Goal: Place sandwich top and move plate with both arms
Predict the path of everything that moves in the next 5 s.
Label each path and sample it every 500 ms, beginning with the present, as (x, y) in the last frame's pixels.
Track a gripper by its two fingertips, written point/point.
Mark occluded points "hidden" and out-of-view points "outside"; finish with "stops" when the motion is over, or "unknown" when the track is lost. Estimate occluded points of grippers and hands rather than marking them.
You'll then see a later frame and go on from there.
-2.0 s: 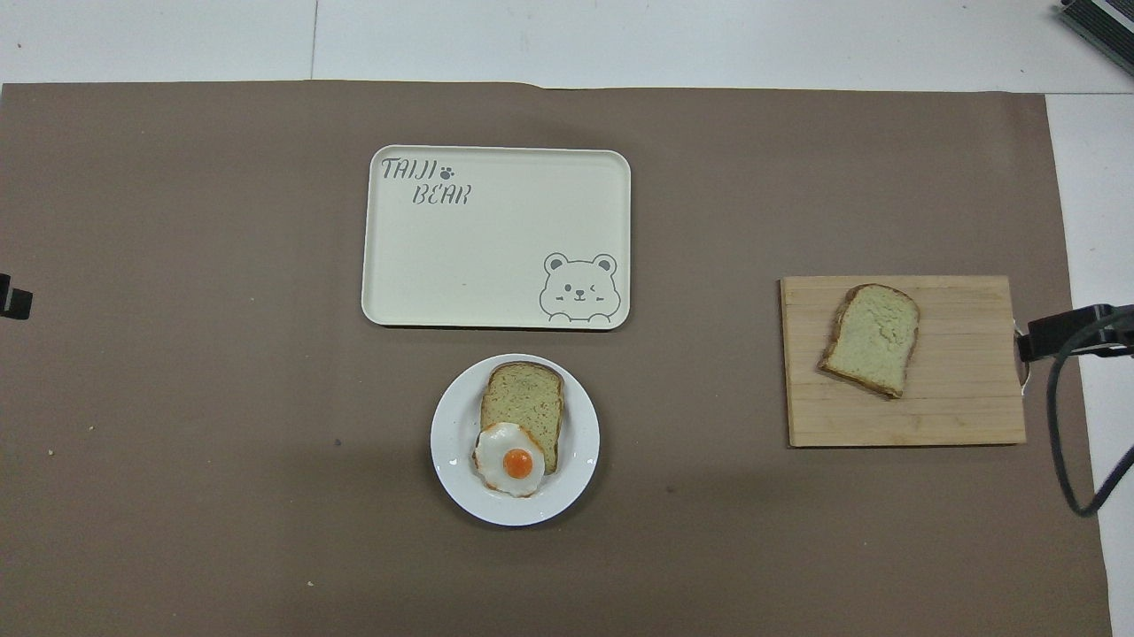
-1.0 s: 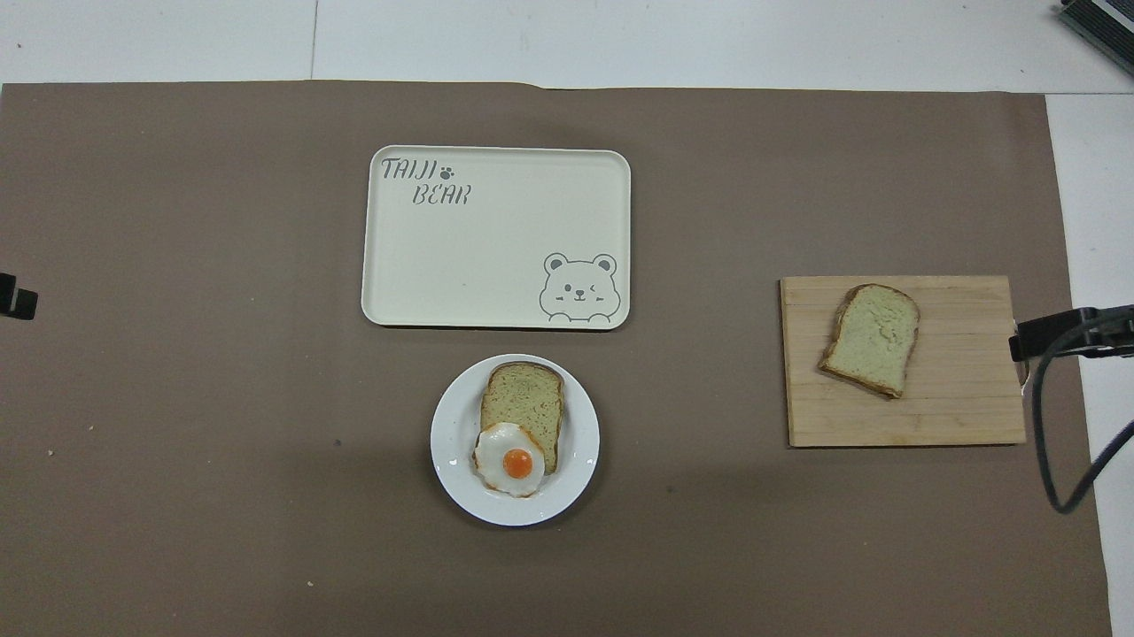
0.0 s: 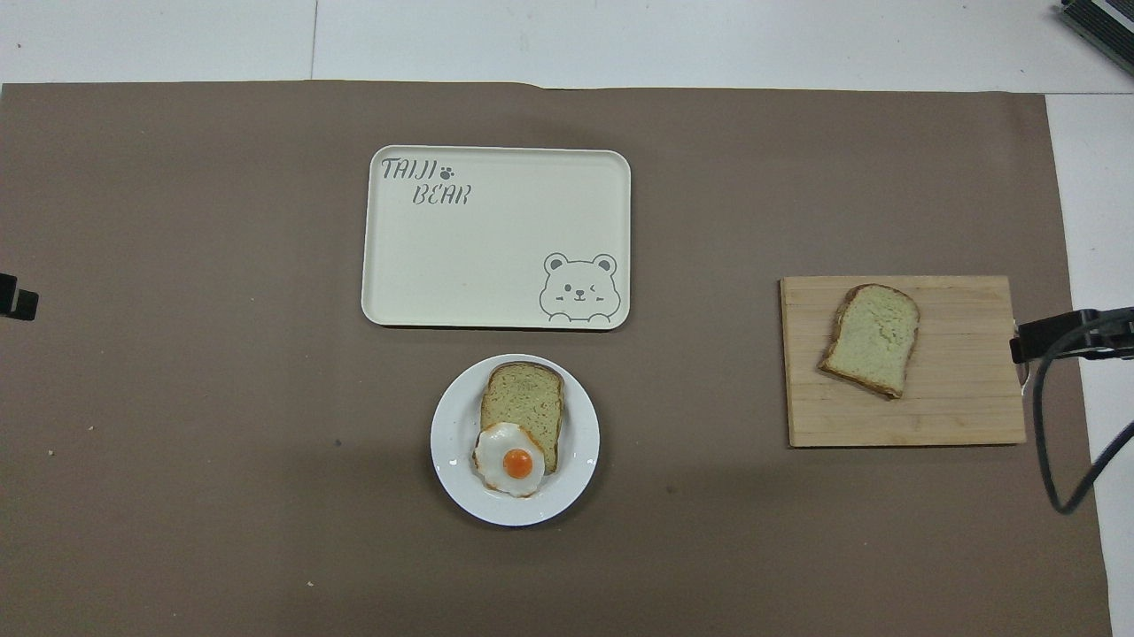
robot's left gripper: (18, 306)/outside (19, 306)/outside (23, 306)/outside (24, 307)/outside (24, 307)/outside (24, 308)/outside (25, 308)/outside (28, 309)/outside (37, 323)/outside (99, 345)/outside (103, 362)/(4, 352)
robot's right gripper: (1123, 347)/(1021, 351) (1123, 348)/(1021, 351) (1123, 353)/(1021, 356) (1122, 355)/(1020, 358) (1123, 357)/(1021, 360) (1128, 360)/(1027, 363) (1091, 333)/(1005, 353) (1048, 291)/(985, 328) (973, 276)/(920, 308) (944, 304)/(900, 332) (927, 320)/(892, 342)

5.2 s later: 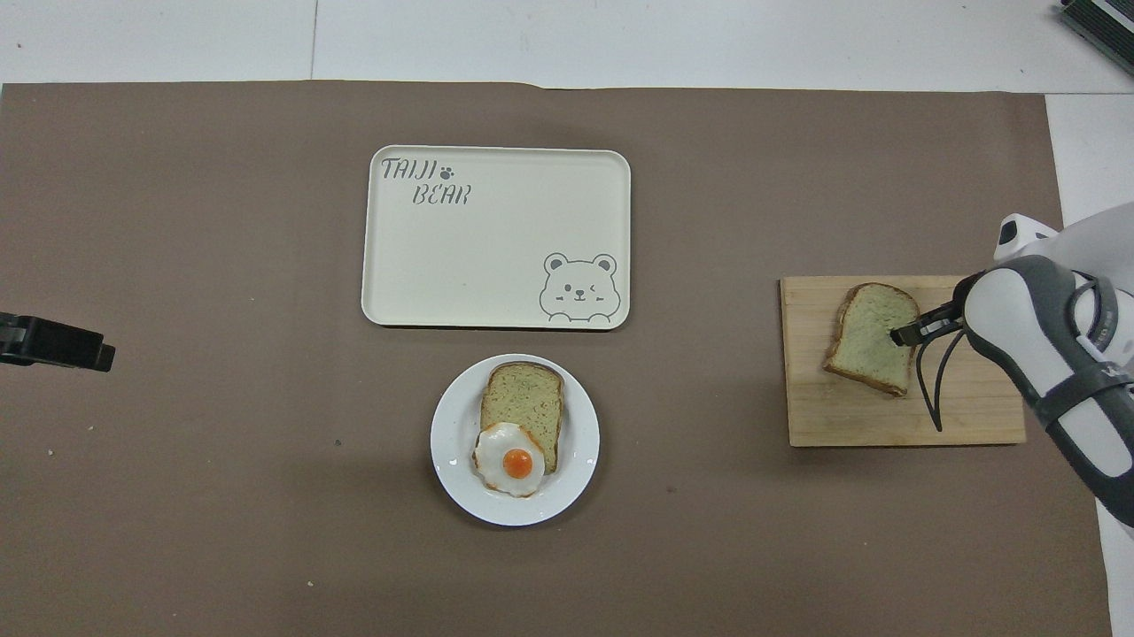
plain bread slice: (874, 338) (877, 338) (877, 334) (858, 340) (832, 350) (772, 357) (666, 373) (576, 395) (521, 407) (511, 410) (512, 410)
robot's left gripper: (98, 359)/outside (81, 350)/outside stops
robot's right gripper: (916, 328)/(895, 338) (911, 330)/(904, 333) (912, 325)/(907, 328) (922, 319)/(916, 321) (873, 332)/(868, 336) (807, 333)/(802, 338) (698, 352)/(692, 357) (610, 369)/(604, 375) (547, 388)/(541, 393) (543, 392)/(537, 397) (570, 363)/(532, 391)

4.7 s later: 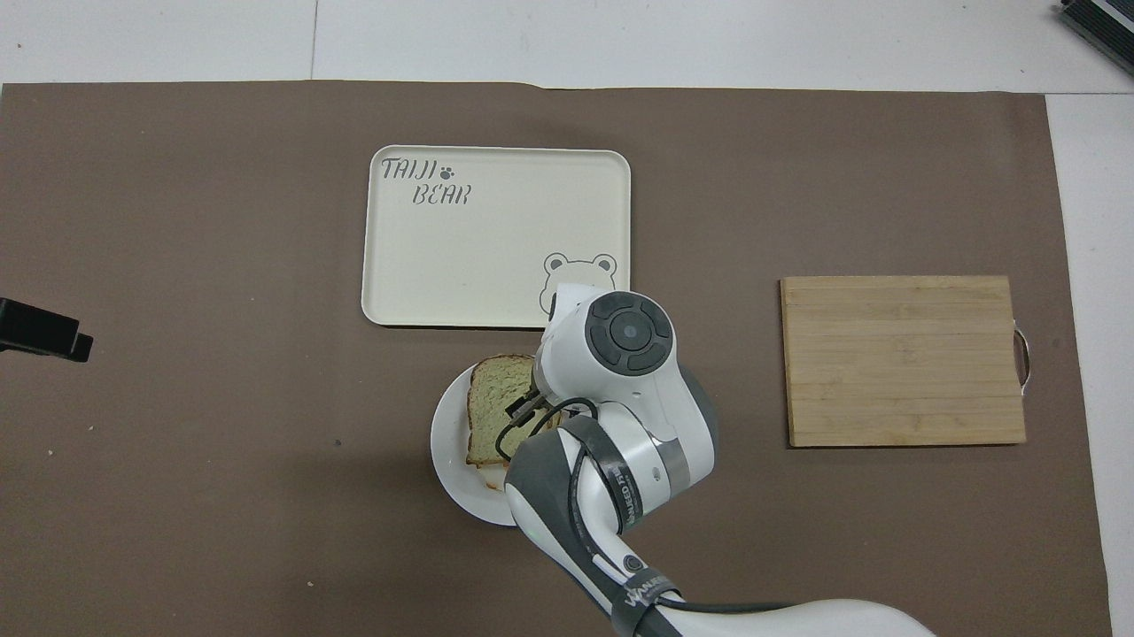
plain bread slice: (512, 410) (512, 410) (512, 410) (512, 410) (512, 410) (512, 410) (512, 410) (514, 410) (514, 410) (514, 417) (501, 352)
round white plate: (516, 439) (516, 439) (516, 439) (516, 439) (516, 439) (516, 439) (516, 439) (517, 439) (517, 439) (523, 443) (514, 377)
bread slice with fried egg: (519, 428) (519, 428) (519, 428) (519, 428) (519, 428) (519, 428) (519, 428) (521, 428) (521, 428) (525, 432) (516, 366)
robot's left gripper: (73, 349)/outside (83, 356)/outside (138, 349)/(53, 344) (232, 364)/(186, 365) (314, 410)/(296, 408) (383, 412)/(374, 409) (423, 420)/(416, 417) (438, 418)/(431, 416) (451, 415)/(443, 413) (464, 431)/(463, 431) (448, 372)/(447, 372)
robot's right gripper: (550, 386)/(534, 399) (627, 328)/(571, 364) (728, 292)/(666, 319) (825, 260)/(757, 289) (899, 266)/(818, 271) (1028, 290)/(940, 276) (1051, 302)/(959, 288) (1097, 306)/(996, 292) (1092, 329)/(991, 315) (1060, 330)/(961, 323) (1065, 332)/(965, 326)

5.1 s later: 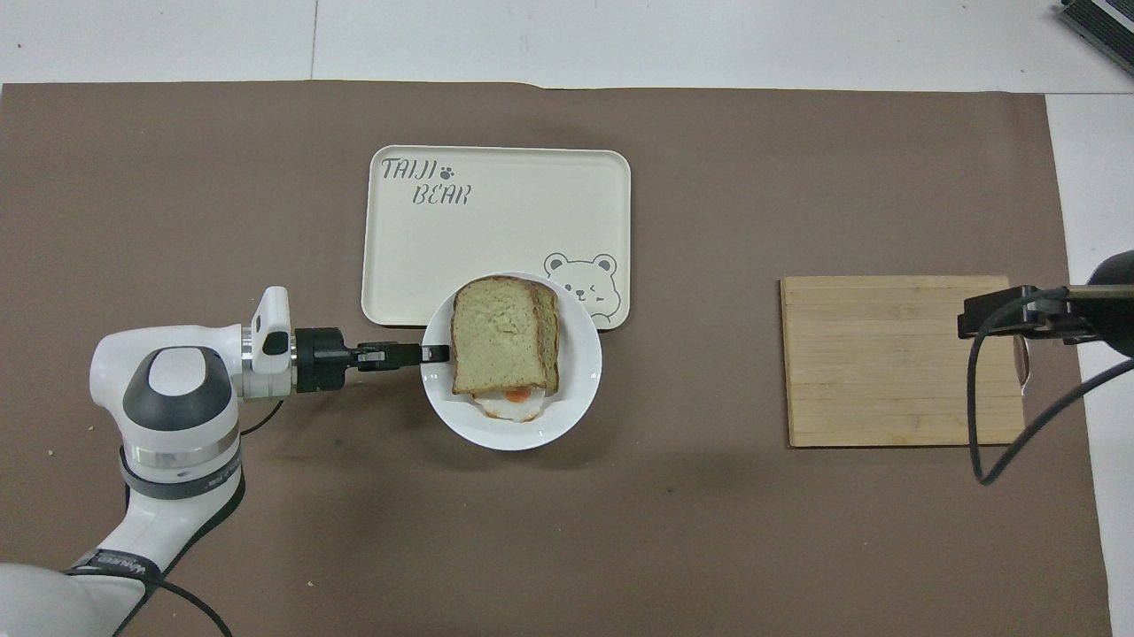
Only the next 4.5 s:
plain bread slice: (498, 336) (475, 233) (496, 200) (504, 213) stops
round white plate: (512, 361) (487, 261) (506, 225) (513, 238) stops
bread slice with fried egg: (514, 350) (489, 249) (509, 215) (515, 229) stops
robot's left gripper: (443, 348)/(443, 349) (416, 254)/(416, 254) (447, 227)/(445, 227) (451, 232)/(449, 233) (399, 214)/(362, 221) (251, 213)/(186, 203) (99, 224)/(11, 209) (51, 240)/outside outside (37, 300)/outside
robot's right gripper: (1065, 332)/(966, 326) (1076, 330)/(974, 328) (1078, 328)/(978, 329) (1078, 328)/(977, 330) (1079, 328)/(978, 329) (1083, 329)/(982, 330) (1092, 327)/(992, 326) (1096, 326)/(996, 325) (1108, 331)/(1005, 329) (1107, 329)/(1004, 327)

